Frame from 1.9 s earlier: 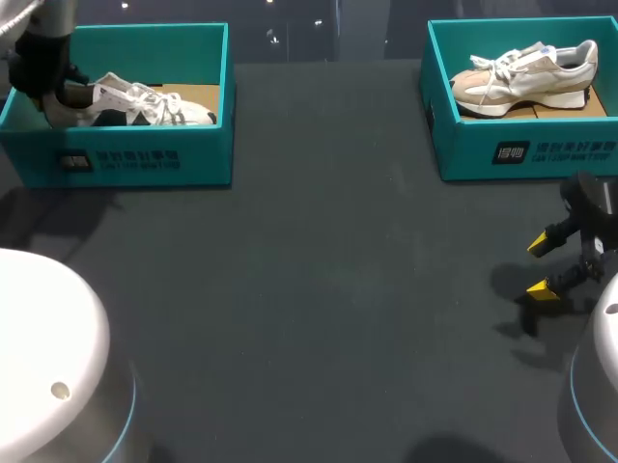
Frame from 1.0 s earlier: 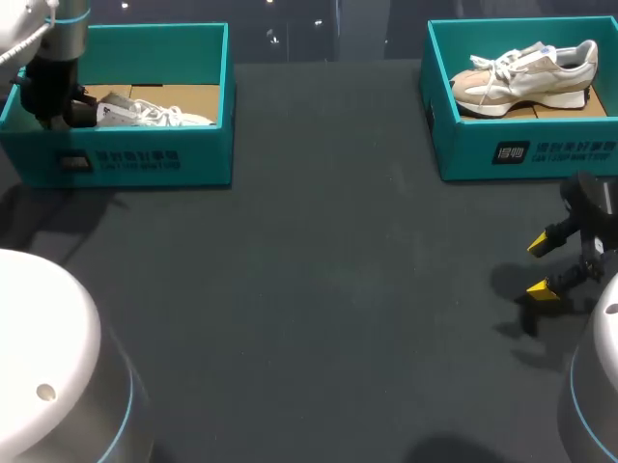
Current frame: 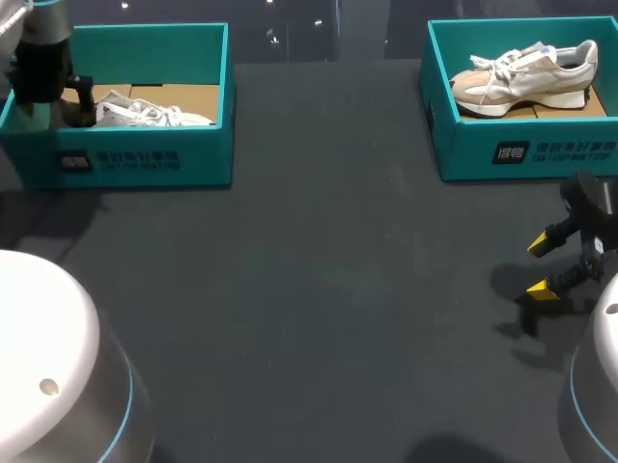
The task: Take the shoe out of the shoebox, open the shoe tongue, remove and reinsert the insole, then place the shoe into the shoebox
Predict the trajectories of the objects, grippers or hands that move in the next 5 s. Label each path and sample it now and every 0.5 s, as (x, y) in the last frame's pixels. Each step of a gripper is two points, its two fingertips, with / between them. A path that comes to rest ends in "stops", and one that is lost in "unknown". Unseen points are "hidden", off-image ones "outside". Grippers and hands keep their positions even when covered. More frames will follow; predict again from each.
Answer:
robot's left gripper: (80, 121)/(33, 115) (67, 84)/(16, 81) (40, 57)/outside (36, 55)/outside stops
robot's right gripper: (531, 297)/(531, 259) (531, 297)/(531, 259) (531, 297)/(531, 259) (524, 252)/(538, 221) (518, 194)/(546, 167) (541, 139)/(583, 122) (534, 105)/(583, 95) (542, 63)/(597, 58) (540, 54)/(593, 47) (554, 39)/(603, 29) (559, 40)/(608, 30)

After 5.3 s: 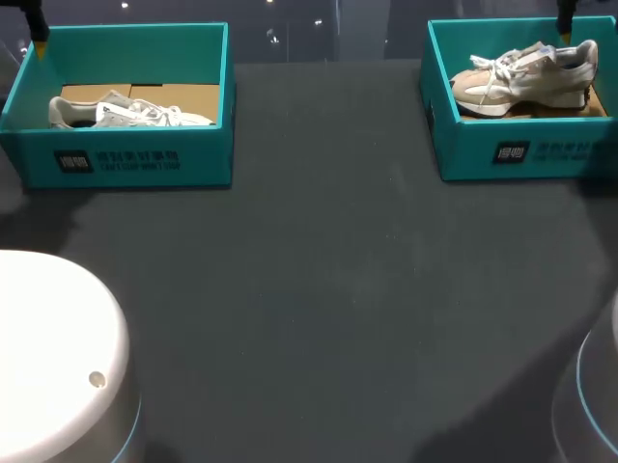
beige and white sneaker: (525, 80) (525, 80) (525, 80) (525, 80) (525, 80) (524, 80) (524, 80) (524, 80) (526, 77) (529, 57) (533, 25)
robot's right gripper: (568, 44)/(614, 33) (568, 52)/(608, 43) (576, 60)/(608, 54) (576, 68)/(605, 63) (578, 72)/(598, 69) (574, 73)/(602, 68) (571, 79)/(598, 75) (570, 84)/(596, 80) (582, 80)/(590, 79) (594, 57)/(603, 55) (609, 19)/outside

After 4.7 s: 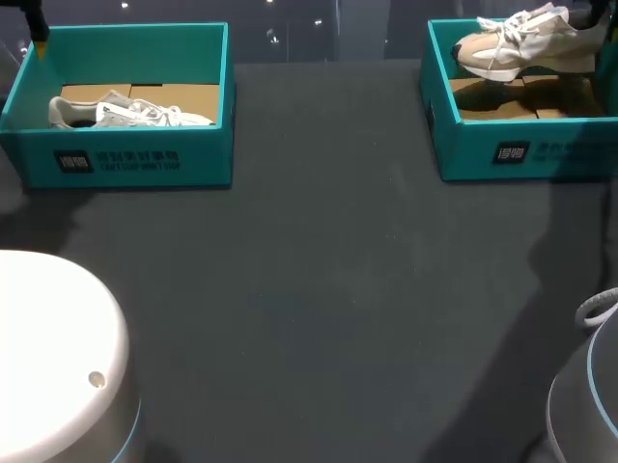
beige and white sneaker: (530, 44) (535, 13) (515, 11) (495, 9) (466, 41) (431, 96) (398, 155) (374, 199) (352, 233) (336, 255) (322, 276)
robot's right gripper: (600, 43)/(609, 41) (613, 5)/outside outside outside (554, 38)/(566, 35) (523, 94)/(535, 92) (503, 132)/(515, 130) (469, 191)/(481, 190) (457, 215)/(468, 213) (423, 252)/(433, 252) (412, 276)/(422, 276)

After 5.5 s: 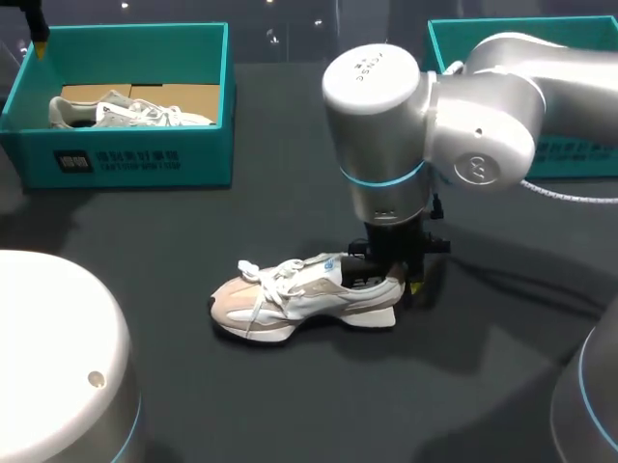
robot's right gripper: (398, 291)/(408, 291) (398, 300)/(408, 300) (390, 298)/(413, 298) (363, 270)/(418, 268) (388, 260)/(438, 258) (421, 249)/(455, 243) (445, 266)/(459, 250) (444, 279)/(460, 252) (458, 298)/(470, 261) (461, 304)/(473, 264) (467, 310)/(472, 267)

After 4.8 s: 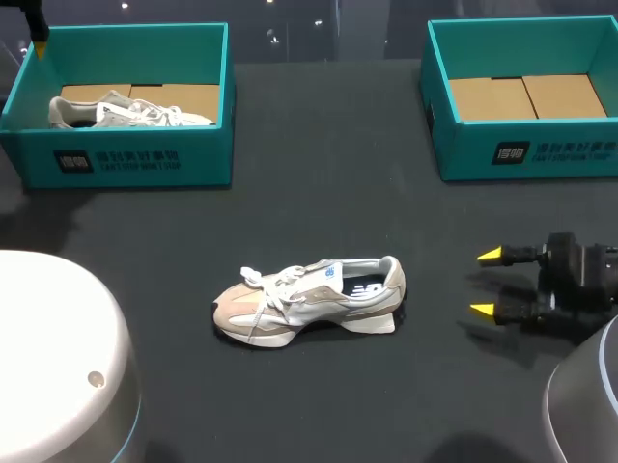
beige and white sneaker: (309, 302) (309, 302) (309, 302) (309, 302) (309, 302) (309, 301) (311, 298) (312, 296) (314, 293) (317, 293) (320, 293)
robot's left gripper: (35, 56)/outside (35, 56)/outside (35, 56)/outside (35, 56)/outside (35, 56)/outside (35, 56)/outside (35, 56)/outside (35, 56)/outside (35, 56)/outside (35, 56)/outside (57, 50)/outside
robot's right gripper: (471, 310)/(478, 268) (454, 313)/(457, 270) (433, 318)/(436, 274) (416, 318)/(416, 274) (395, 319)/(392, 274) (381, 321)/(379, 276) (370, 323)/(368, 279) (365, 320)/(362, 282) (370, 315)/(369, 277) (375, 315)/(373, 276) (376, 314)/(374, 276)

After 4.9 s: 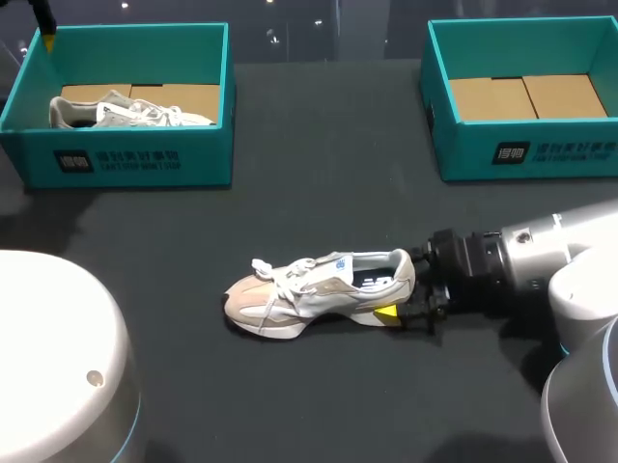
robot's left gripper: (45, 50)/outside (86, 61)/(32, 78) (100, 64)/(63, 93) (125, 76)/(118, 111) (149, 101)/(172, 129) (166, 126)/(215, 149) (193, 177)/(252, 190) (233, 206)/(293, 215) (260, 227)/(317, 224) (292, 236)/(347, 236) (306, 252)/(359, 256)

